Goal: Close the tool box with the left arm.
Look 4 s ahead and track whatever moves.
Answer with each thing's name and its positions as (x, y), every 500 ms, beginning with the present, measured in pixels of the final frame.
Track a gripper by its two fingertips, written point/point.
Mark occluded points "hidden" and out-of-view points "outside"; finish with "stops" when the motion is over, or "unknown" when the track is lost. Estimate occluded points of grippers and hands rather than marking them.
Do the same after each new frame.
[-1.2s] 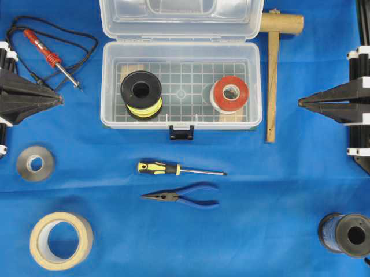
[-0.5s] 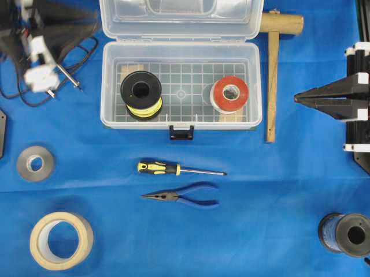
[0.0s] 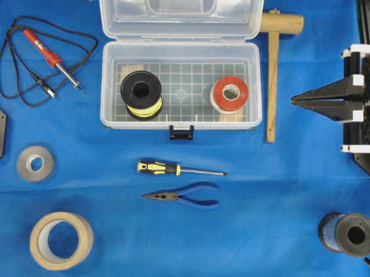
clear plastic toolbox lid: (182, 9) (182, 9) (182, 10) (182, 22) (183, 52) (182, 73) stops
robot's left gripper: outside outside outside outside/(163, 16) (153, 78)/(157, 122) (135, 132)/(127, 184) (48, 79)/(34, 138) (32, 98)/(19, 148) unknown

